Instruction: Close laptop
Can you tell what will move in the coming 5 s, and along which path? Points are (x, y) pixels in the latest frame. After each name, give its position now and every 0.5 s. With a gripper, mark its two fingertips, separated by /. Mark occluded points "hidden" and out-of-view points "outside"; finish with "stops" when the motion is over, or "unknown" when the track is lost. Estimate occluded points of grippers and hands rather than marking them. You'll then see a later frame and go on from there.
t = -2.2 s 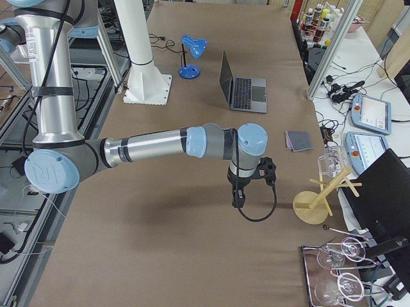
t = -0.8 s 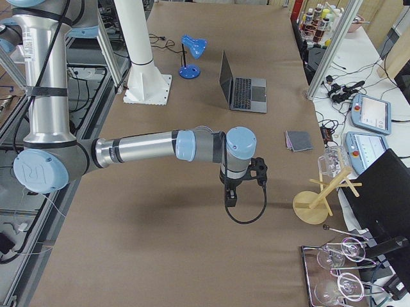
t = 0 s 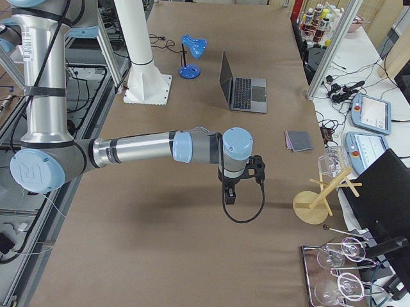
left gripper: (227, 204)/(232, 204) (225, 173)/(229, 173) (222, 143)/(226, 143) (213, 112)/(216, 112) (205, 91)/(208, 91) (203, 84)/(205, 84) (205, 84)/(207, 84) (208, 84)/(210, 84) (211, 84)/(213, 84) (213, 83)/(215, 83) (219, 83)/(222, 83)
right gripper: outside outside outside (225, 28)/(227, 28) (221, 35)/(223, 35) (218, 43)/(220, 43) (217, 48)/(219, 48) (217, 51)/(219, 51) (219, 51)/(221, 51) (221, 51)/(223, 51) (225, 50)/(227, 50)

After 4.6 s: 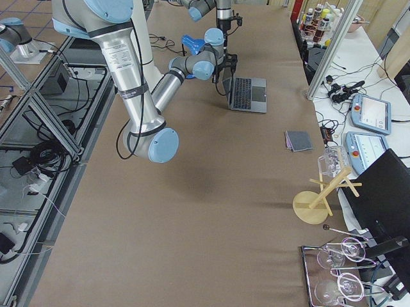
grey laptop: (243, 88) (245, 87) (246, 87) (247, 88) (248, 89) (248, 91) (248, 93) stops
left gripper: (213, 83)/(216, 83) (221, 82)/(224, 82) (230, 82)/(233, 82) (243, 84)/(245, 84) (255, 85)/(258, 85) (259, 91)/(262, 91) (261, 98)/(264, 98) (265, 98)/(268, 98) (269, 102)/(271, 102) (265, 137)/(268, 137) (256, 177)/(261, 177)
right gripper: (222, 51)/(224, 51) (226, 49)/(228, 49) (232, 50)/(234, 50) (240, 54)/(242, 54) (249, 59)/(251, 59) (253, 65)/(255, 65) (257, 71)/(259, 71) (261, 63)/(263, 63) (264, 46)/(266, 46) (258, 20)/(260, 20) outside

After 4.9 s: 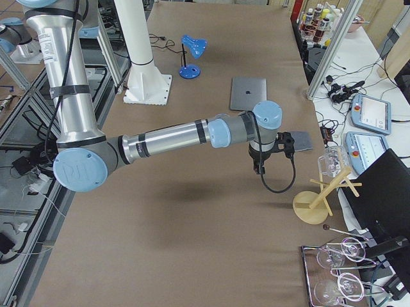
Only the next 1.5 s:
left gripper: (258, 174)/(263, 174) (248, 189)/(253, 189) (238, 204)/(243, 204) (233, 212)/(238, 212)

